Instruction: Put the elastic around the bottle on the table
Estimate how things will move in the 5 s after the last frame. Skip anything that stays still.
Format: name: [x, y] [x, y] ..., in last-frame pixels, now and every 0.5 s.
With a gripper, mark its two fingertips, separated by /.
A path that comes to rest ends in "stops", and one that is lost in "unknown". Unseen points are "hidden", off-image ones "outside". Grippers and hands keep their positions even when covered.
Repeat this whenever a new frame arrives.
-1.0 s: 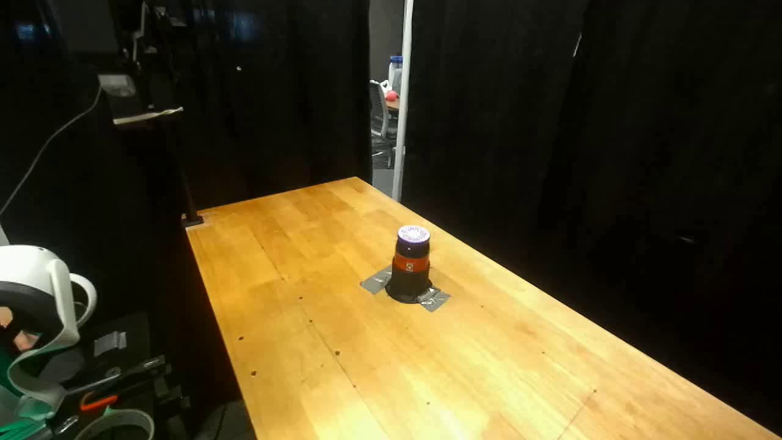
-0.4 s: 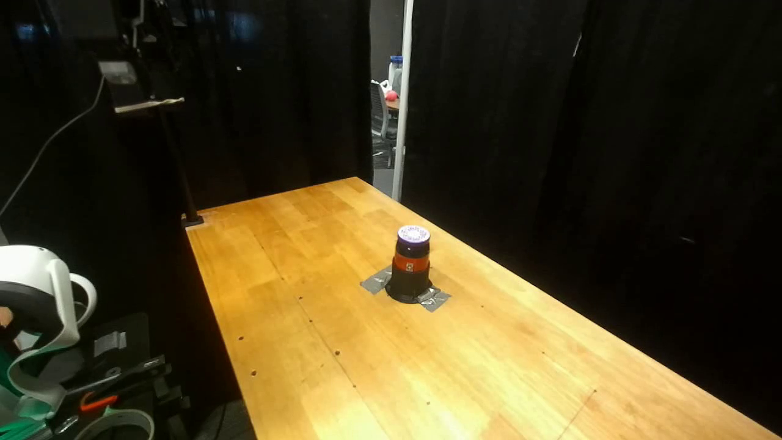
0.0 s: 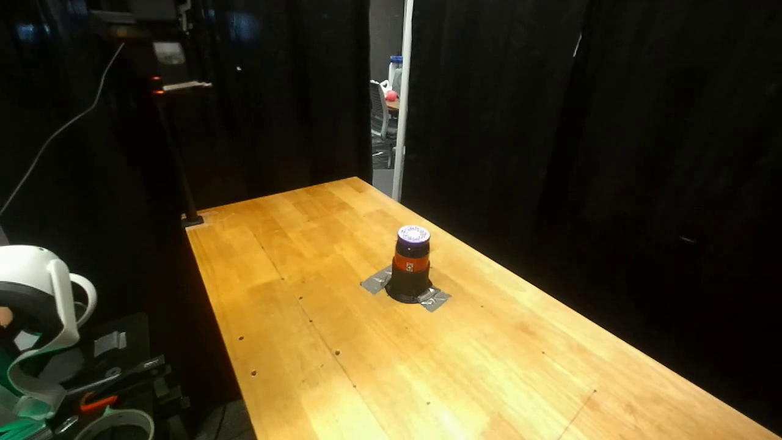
beige elastic band: [184, 86] [295, 86] [387, 132] [427, 170] [429, 197] [427, 223] [420, 229] [413, 235] [406, 242] stops
gripper: [189, 95]/[205, 96] [305, 92]/[290, 95] [400, 139]/[377, 135] [441, 182]/[419, 171] [440, 208]/[421, 193] [437, 236]/[420, 219] [428, 249]/[412, 231] [421, 252]/[407, 232] [408, 255]/[397, 232] [402, 264]/[393, 241] [388, 259]/[386, 249]

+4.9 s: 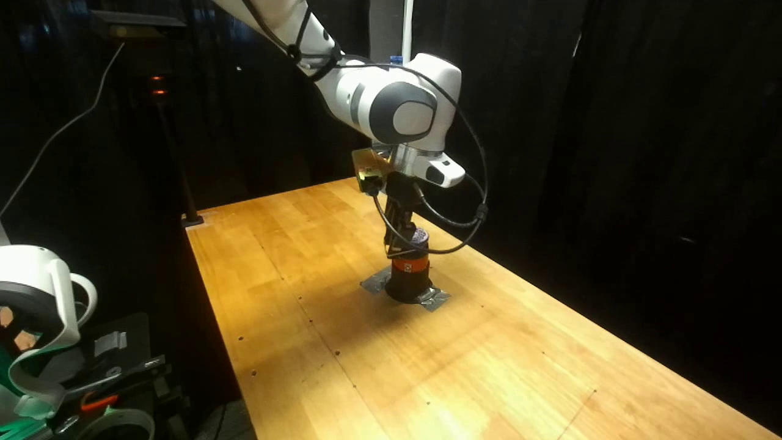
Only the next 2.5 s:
gripper: [393, 258]/[389, 245] [387, 256]/[386, 254] [395, 242]/[394, 240] [396, 242]/[395, 240] [391, 237]/[390, 235] [385, 229]/[383, 227]

